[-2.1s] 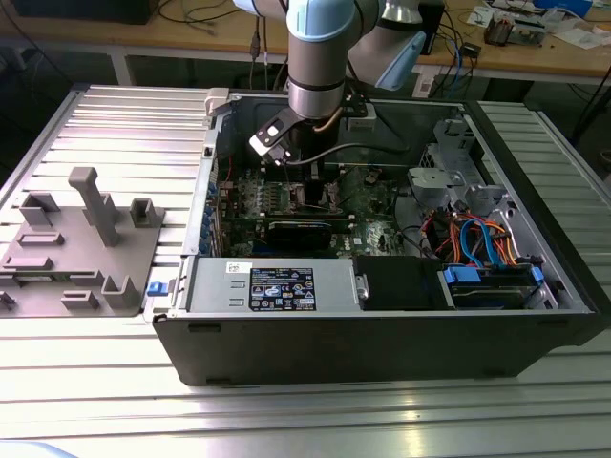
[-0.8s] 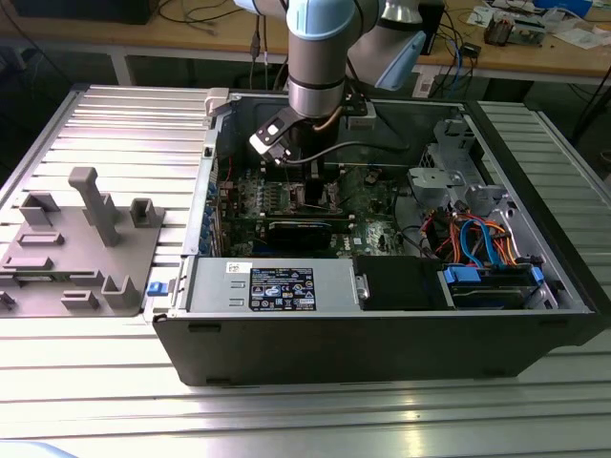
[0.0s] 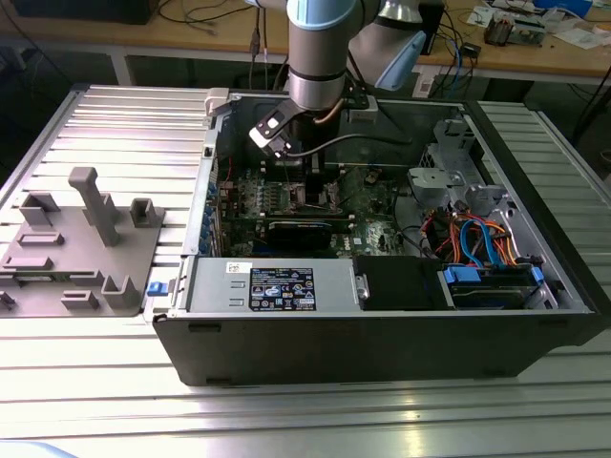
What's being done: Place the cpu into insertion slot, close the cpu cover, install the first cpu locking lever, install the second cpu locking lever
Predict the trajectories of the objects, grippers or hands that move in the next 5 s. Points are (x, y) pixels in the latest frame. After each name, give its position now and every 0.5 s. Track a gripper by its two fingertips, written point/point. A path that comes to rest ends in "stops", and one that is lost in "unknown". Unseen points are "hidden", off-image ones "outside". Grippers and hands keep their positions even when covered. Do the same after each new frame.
gripper: (311, 201)/(310, 181) (311, 197)/(310, 187) (311, 195)/(310, 191) (311, 193)/(311, 193) (312, 193)/(312, 193) (312, 188)/(312, 188) (313, 185)/(313, 185) (315, 185)/(315, 185) (316, 182)/(316, 182) (315, 179)/(315, 179) (316, 176)/(316, 176)

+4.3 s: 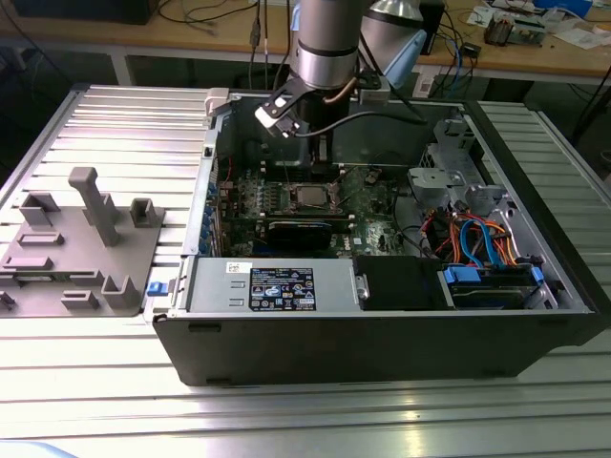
gripper: (316, 180)/(316, 179) (316, 178)/(316, 178) (317, 173)/(317, 173) (317, 170)/(317, 170) (317, 170)/(317, 170) (318, 170)/(318, 170) (320, 171)/(320, 171) (327, 171)/(327, 171) (334, 171)/(334, 171) (339, 171)/(339, 171) (343, 171)/(343, 171)

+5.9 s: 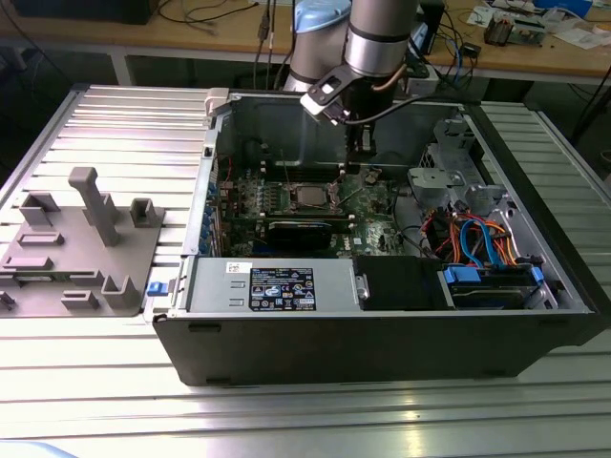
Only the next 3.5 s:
gripper: (350, 171)/(350, 171) (355, 172)/(355, 171) (360, 172)/(360, 171) (369, 172)/(369, 172) (372, 173)/(372, 172) (372, 176)/(372, 176) (368, 178)/(368, 177) (365, 178)/(365, 178)

